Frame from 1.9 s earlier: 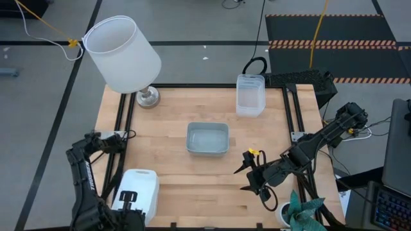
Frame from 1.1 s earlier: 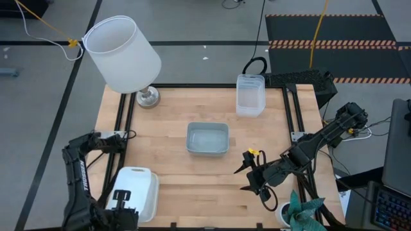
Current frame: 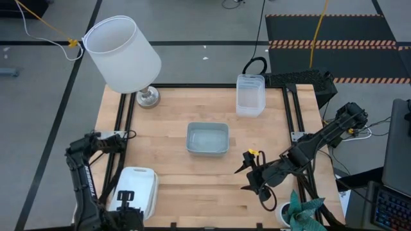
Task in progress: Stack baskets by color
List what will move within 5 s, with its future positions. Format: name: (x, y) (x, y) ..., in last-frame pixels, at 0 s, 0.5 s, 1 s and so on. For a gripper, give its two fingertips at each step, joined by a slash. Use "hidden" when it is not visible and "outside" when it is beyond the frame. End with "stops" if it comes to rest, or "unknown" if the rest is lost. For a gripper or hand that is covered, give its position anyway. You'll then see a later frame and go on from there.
robot's left gripper: (133, 217)/(132, 218) (137, 211)/(137, 216) (142, 216)/(142, 223) (164, 197)/(164, 200) (193, 164)/(193, 164) (218, 151)/(218, 151) (204, 132)/(204, 133) (184, 130)/(184, 130) (177, 132)/(177, 132) stops
robot's right gripper: (240, 187)/(235, 173) (241, 188)/(236, 173) (241, 188)/(236, 174) (239, 190)/(233, 175) (240, 173)/(238, 164) (254, 152)/(254, 152) (257, 141)/(257, 141) (252, 139)/(252, 139) (248, 135)/(248, 135) stops

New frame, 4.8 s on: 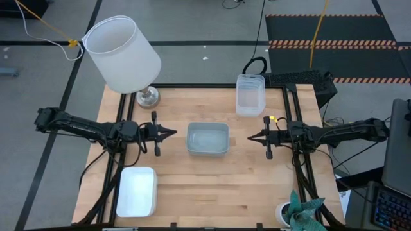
robot's left gripper: (177, 132)/(177, 133) (176, 136)/(176, 136) (171, 144)/(171, 144) (168, 144)/(168, 144) (166, 144)/(166, 144) (166, 144)/(166, 144) (166, 144)/(166, 144) (162, 141)/(162, 141) stops
robot's right gripper: (248, 138)/(248, 138) (249, 139)/(249, 139) (250, 138)/(250, 138) (253, 139)/(253, 139) (257, 137)/(257, 137) stops

